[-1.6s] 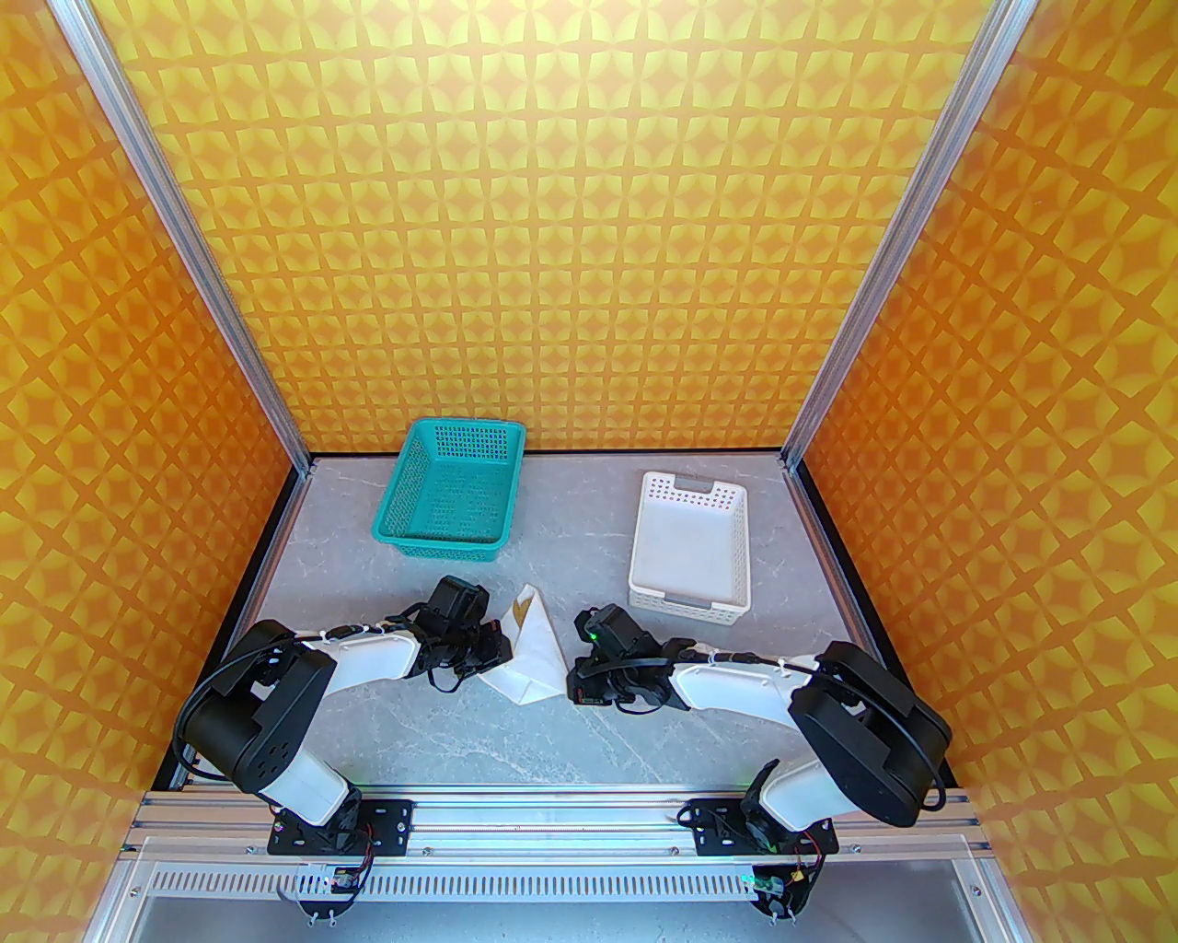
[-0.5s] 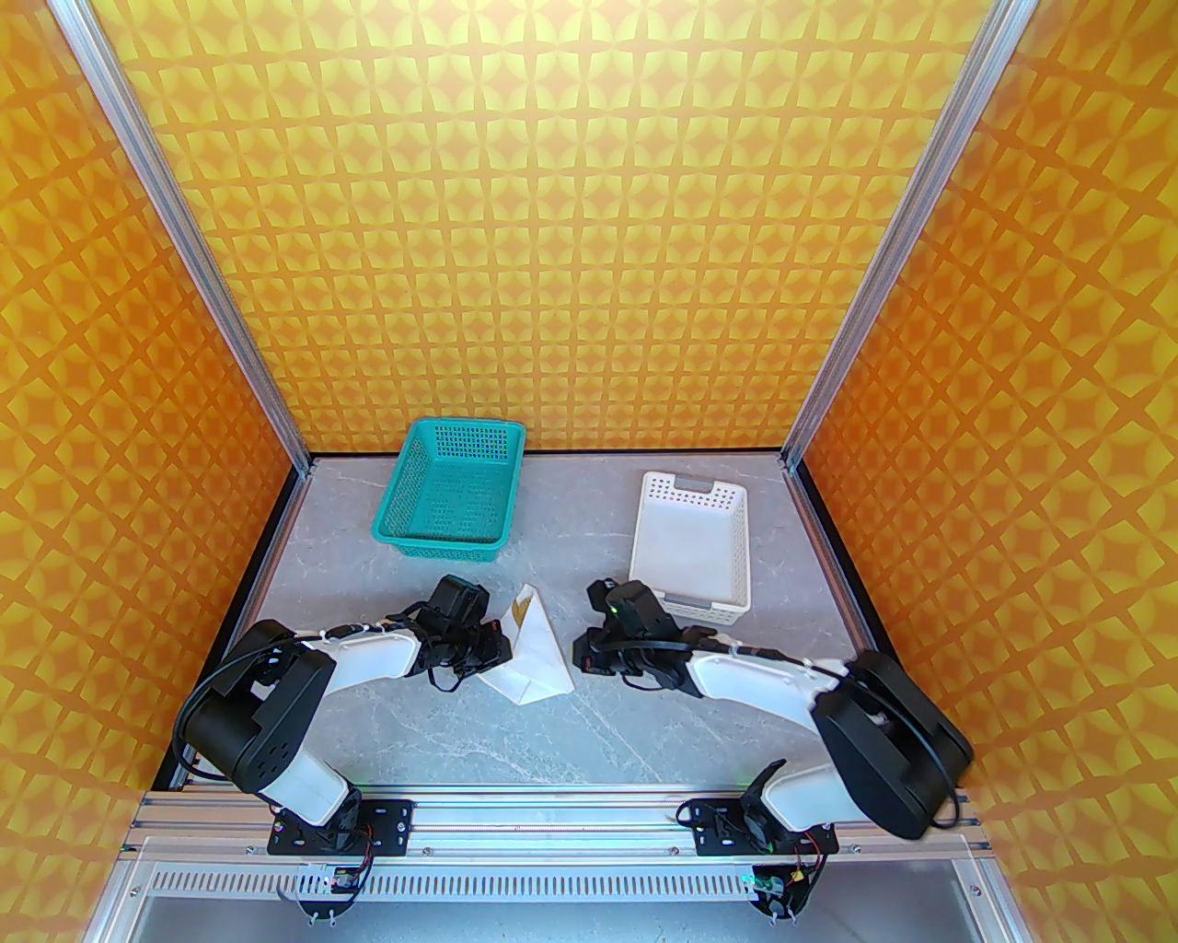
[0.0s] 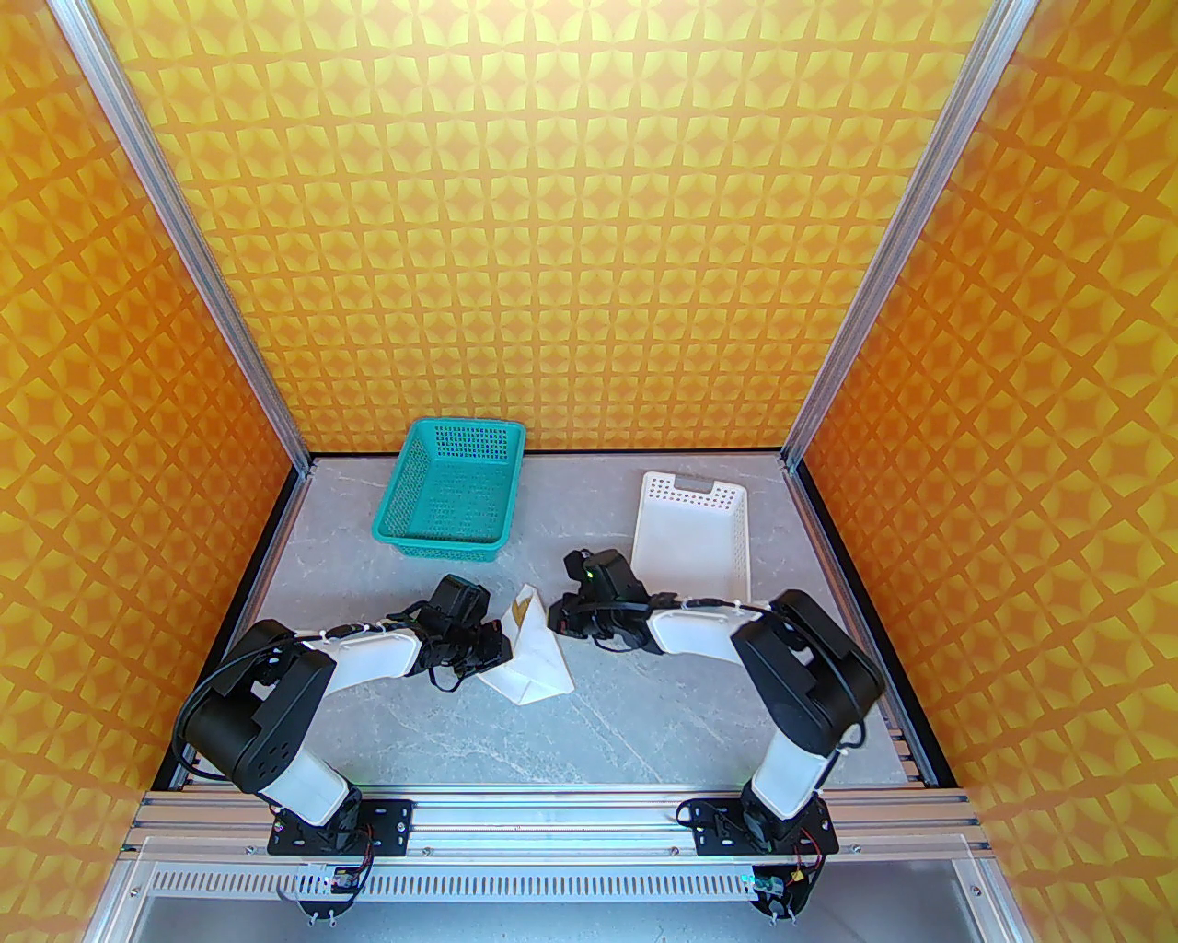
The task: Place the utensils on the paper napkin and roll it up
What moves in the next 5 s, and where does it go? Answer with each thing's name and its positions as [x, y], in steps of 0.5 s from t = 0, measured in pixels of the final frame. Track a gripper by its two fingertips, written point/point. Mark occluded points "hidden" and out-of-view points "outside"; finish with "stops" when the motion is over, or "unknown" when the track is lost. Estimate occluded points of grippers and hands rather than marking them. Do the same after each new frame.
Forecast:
right gripper: [548, 628]/[550, 617] [550, 633]/[551, 622] [552, 639]/[552, 628] [552, 644]/[552, 633] [551, 648]/[552, 637] [552, 654]/[553, 643] [558, 665]/[558, 654] [567, 676]/[567, 665] [566, 684]/[566, 673] [565, 693]/[565, 681] [564, 695]/[564, 684]

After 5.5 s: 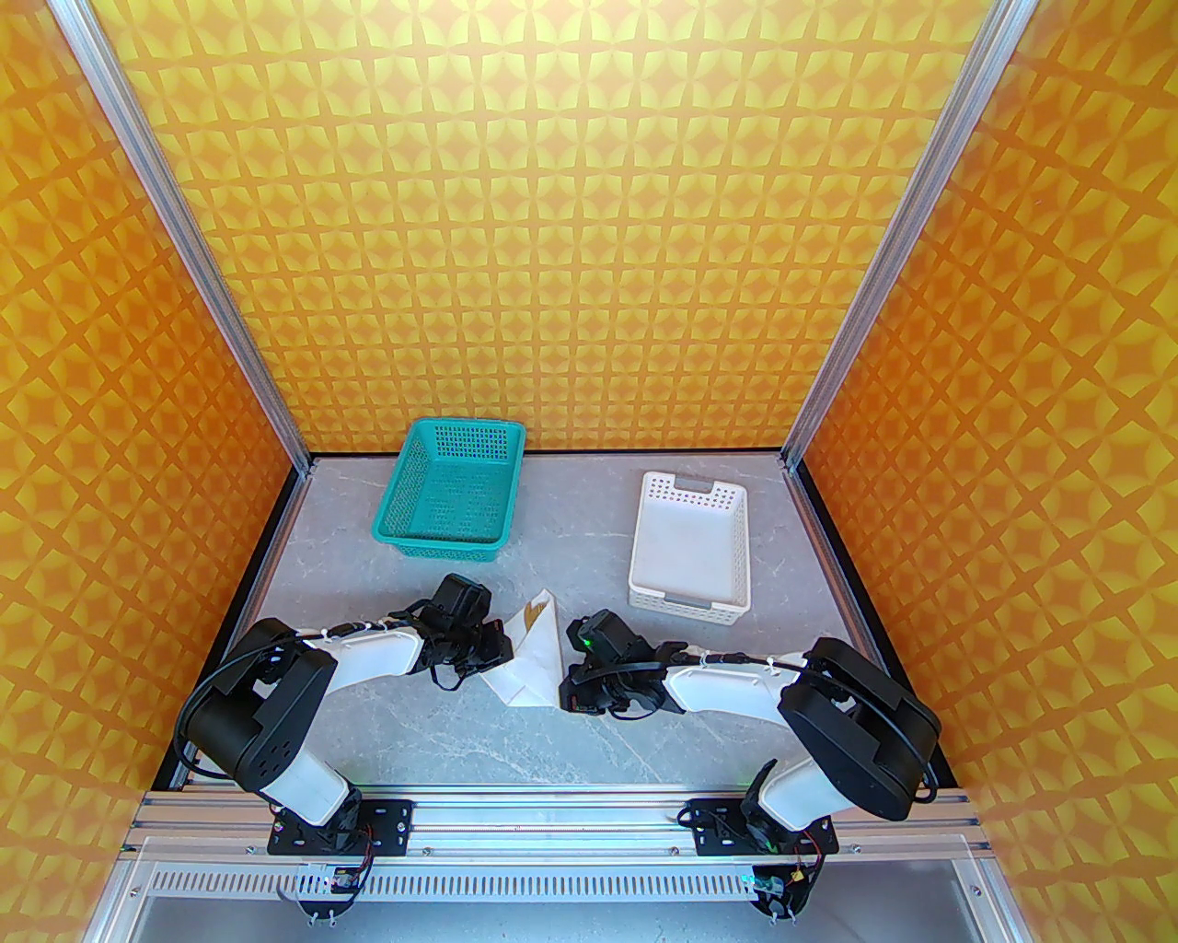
right gripper: [560, 705]/[560, 694] [558, 672]/[558, 661] [556, 639]/[556, 628] [555, 637]/[555, 626] [554, 635]/[554, 624] [554, 632]/[554, 621] [554, 627]/[554, 615] [553, 628]/[552, 617] [546, 653]/[544, 643] [539, 678]/[536, 669] [528, 676]/[524, 667]

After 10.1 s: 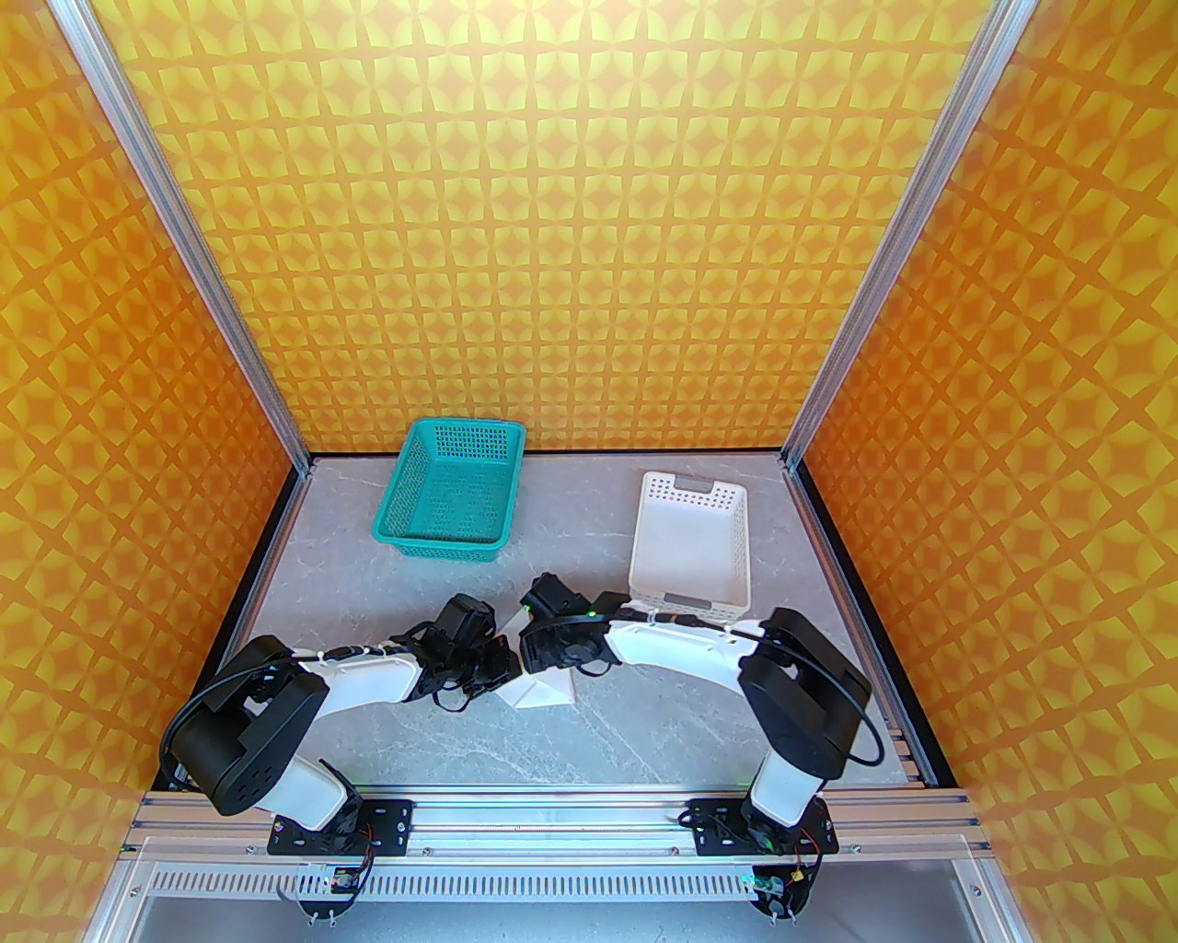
right gripper: [528, 672]/[525, 663] [560, 665]/[558, 654] [560, 683]/[558, 672] [556, 684]/[555, 673] [554, 693]/[554, 681] [558, 703]/[558, 692] stops

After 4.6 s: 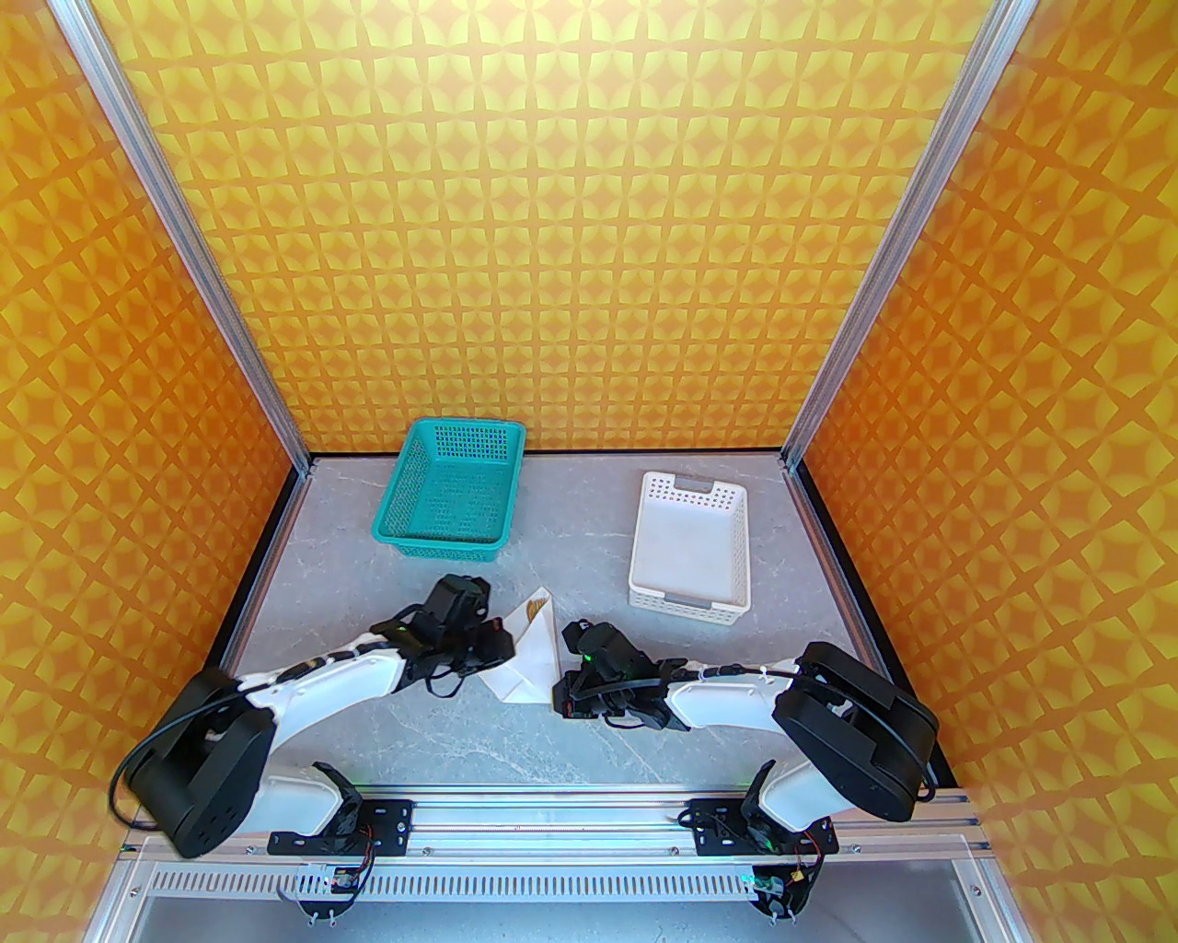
left gripper: [513, 654]/[510, 643] [526, 661]/[523, 650] [521, 663]/[517, 652] [521, 663]/[517, 652] [521, 663]/[517, 652] [521, 663]/[517, 652] [521, 663]/[517, 652] [504, 660]/[500, 649] [482, 657]/[478, 646] stops

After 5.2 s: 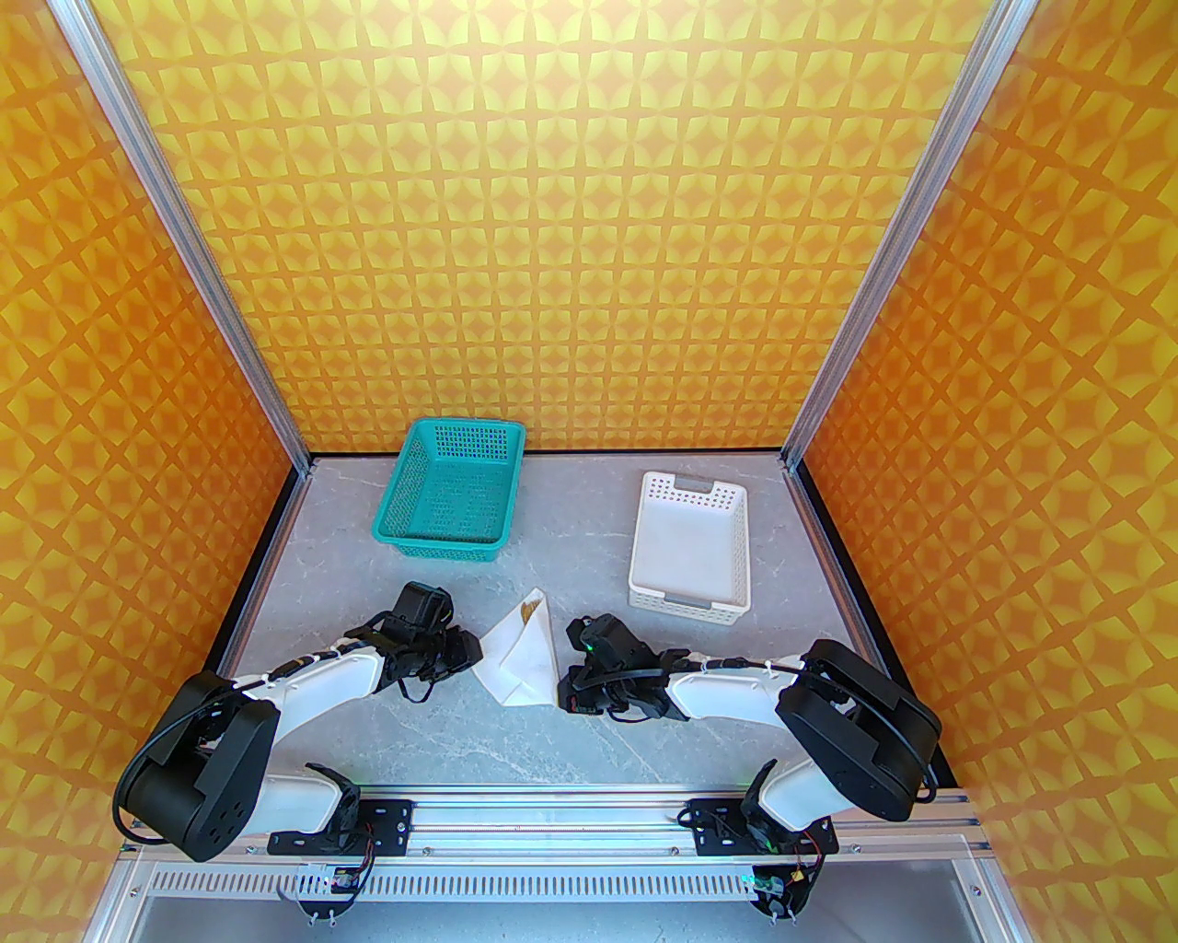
white paper napkin: [517, 652] [521, 651] [528, 648] [537, 646] stops
left gripper: [480, 658]/[477, 646] [486, 651]/[482, 640] [509, 639]/[505, 628] [545, 632]/[541, 621] [561, 635]/[558, 624] stops
right gripper: [560, 705]/[560, 694] [559, 705]/[559, 694] [558, 704]/[558, 693] [558, 704]/[558, 693] [558, 704]/[558, 693] [560, 699]/[560, 688] [561, 694]/[563, 683] [563, 689]/[565, 678] stops

